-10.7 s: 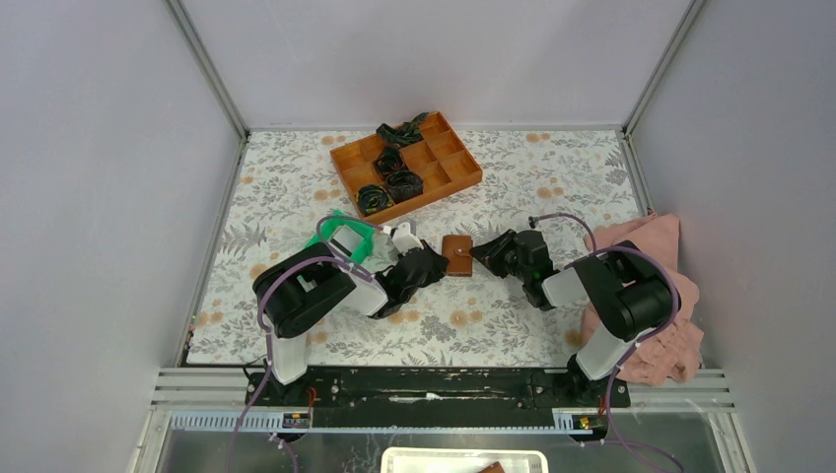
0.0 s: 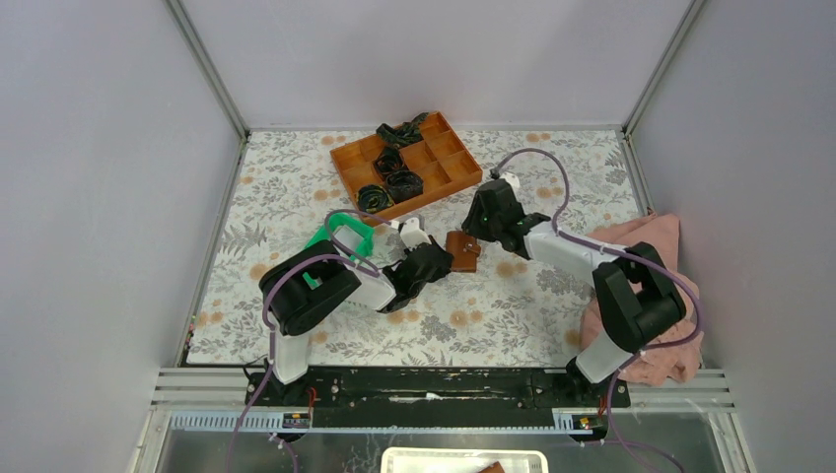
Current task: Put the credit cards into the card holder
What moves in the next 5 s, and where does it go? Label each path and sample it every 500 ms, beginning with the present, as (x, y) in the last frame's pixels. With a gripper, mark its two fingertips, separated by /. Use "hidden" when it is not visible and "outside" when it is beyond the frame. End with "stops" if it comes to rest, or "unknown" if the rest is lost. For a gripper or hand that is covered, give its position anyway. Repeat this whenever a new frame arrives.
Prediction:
robot's right gripper: (464, 225)/(473, 227) (465, 239)/(475, 240) (465, 242)/(475, 243) (468, 243)/(472, 243) (468, 244)/(468, 244) stops

